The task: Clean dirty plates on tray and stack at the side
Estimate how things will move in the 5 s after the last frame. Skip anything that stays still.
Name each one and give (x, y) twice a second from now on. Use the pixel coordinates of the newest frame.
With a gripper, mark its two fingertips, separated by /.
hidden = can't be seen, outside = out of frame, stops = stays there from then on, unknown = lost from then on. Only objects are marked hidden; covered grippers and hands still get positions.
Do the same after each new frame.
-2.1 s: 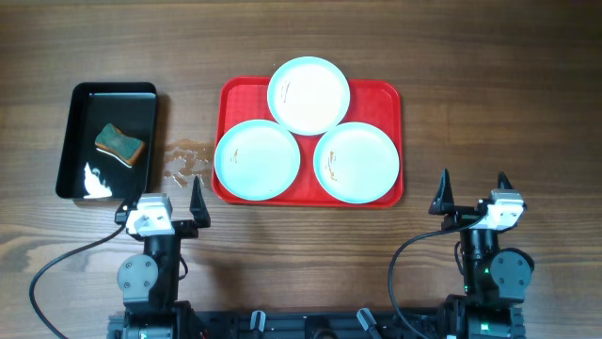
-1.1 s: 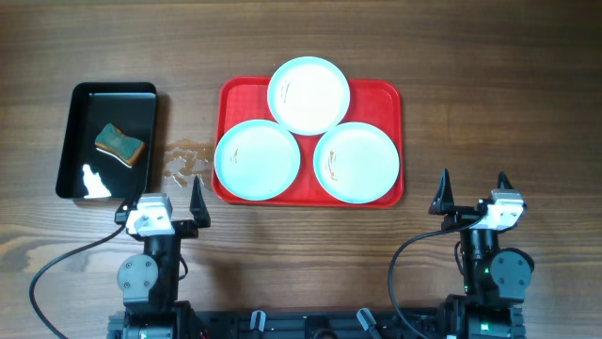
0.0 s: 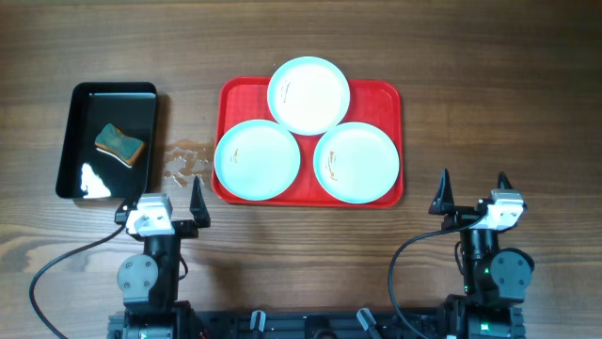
robot's left gripper: (142, 181)/(194, 179) (142, 181)/(194, 179) (211, 177)/(251, 210) (228, 187)/(260, 233) (162, 123)/(211, 122) (124, 127)/(167, 103) (97, 151)/(127, 116) (118, 159)/(136, 135) (122, 162)/(138, 141) (130, 152)/(133, 148) (107, 159)/(128, 133)

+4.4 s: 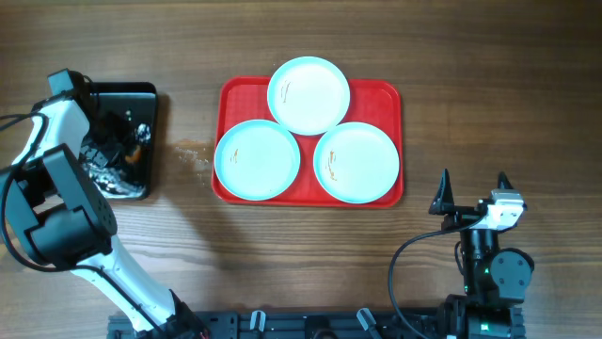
green and orange sponge: (119, 147) (121, 149) (121, 150) (120, 152) (118, 151) (118, 150) (119, 150) (115, 145) (99, 127) (98, 125) (108, 115)
robot's left gripper: (132, 150)/(132, 149) (107, 162)/(132, 131) (117, 148)/(117, 147) (109, 170)/(133, 141) (122, 153)/(123, 153) (112, 166)/(134, 139) (121, 154)/(124, 150) (124, 156)/(124, 156) (91, 118)/(91, 118) (112, 145)/(113, 145) (86, 102)/(87, 102)

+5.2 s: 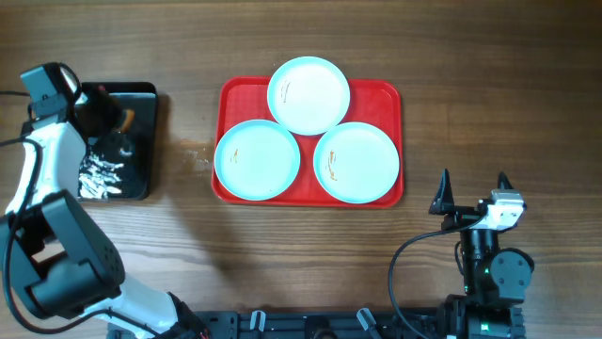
green and orange sponge: (113, 110) (102, 98) (96, 108) stops
robot's left gripper: (116, 105)/(116, 105) (99, 112)/(99, 112) stops

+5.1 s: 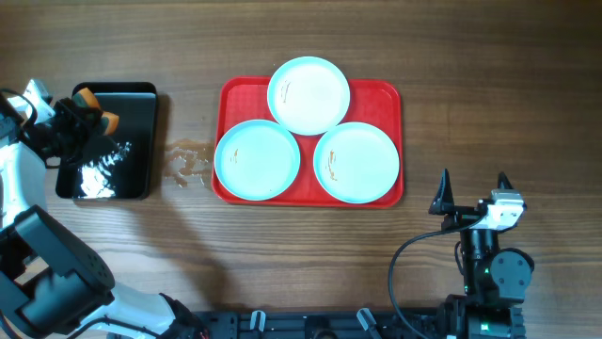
green and orange sponge: (95, 110) (96, 113) (98, 117) (82, 66) (94, 120) (83, 94) (90, 98) (80, 91) (71, 84) (69, 85) (78, 98)
robot's left gripper: (101, 113)/(101, 113) (100, 113)/(100, 113) (104, 119)/(104, 119) (90, 68)/(90, 68) (99, 121)/(99, 121) (90, 99)/(90, 99) (96, 99)/(96, 99) (94, 121)/(94, 121) (80, 82)/(80, 82) (112, 130)/(112, 130) (65, 83)/(65, 82)

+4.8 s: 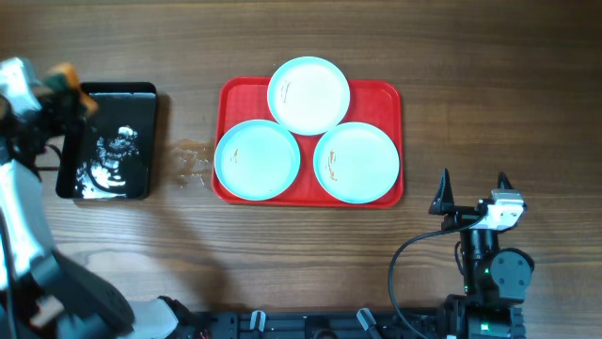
green and orange sponge: (71, 89) (90, 110) (93, 116) (91, 119) (91, 120) (95, 117) (99, 114) (101, 114) (96, 130) (56, 78) (75, 76)
robot's left gripper: (77, 92)/(78, 92) (101, 121)/(101, 121) (80, 89)/(80, 89) (65, 94)/(65, 94) (106, 128)/(106, 128) (80, 98)/(80, 98) (67, 81)/(67, 81) (96, 93)/(96, 93) (105, 130)/(105, 130) (67, 88)/(67, 88) (80, 75)/(80, 75)
robot's right gripper: (446, 171)/(499, 173) (446, 171)/(499, 173) (446, 171)/(499, 173) (446, 171)/(499, 173) (446, 171)/(499, 173) (446, 171)/(499, 173) (446, 171)/(499, 173) (446, 171)/(499, 173) (446, 171)/(499, 173) (438, 171)/(485, 172) (447, 166)/(439, 174)

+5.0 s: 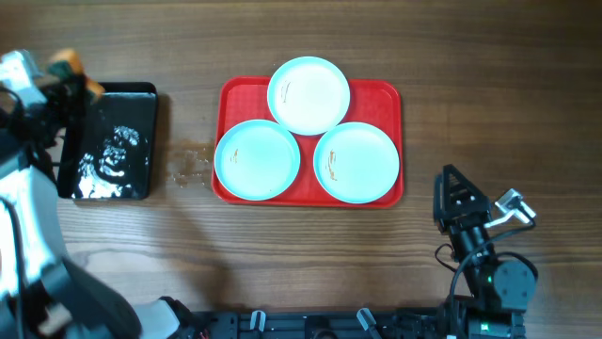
green and orange sponge: (75, 76) (71, 92) (78, 90) (89, 116) (89, 107) (86, 104) (84, 102) (124, 96) (216, 121) (249, 148) (250, 159)
robot's left gripper: (80, 75)/(80, 75) (105, 121)/(105, 121) (91, 109)/(91, 109) (89, 120)/(89, 120) (88, 102)/(88, 102) (89, 107)/(89, 107) (94, 106)/(94, 106) (122, 95)/(122, 95) (234, 119)/(234, 119) (254, 148)/(255, 148) (244, 160)/(270, 151)
robot's right gripper: (447, 166)/(439, 174) (431, 151)/(445, 154) (352, 110)/(394, 109) (307, 112)/(349, 125) (280, 126)/(315, 130) (270, 132)/(309, 135) (275, 131)/(315, 133) (279, 138)/(318, 132) (276, 137)/(314, 130) stops

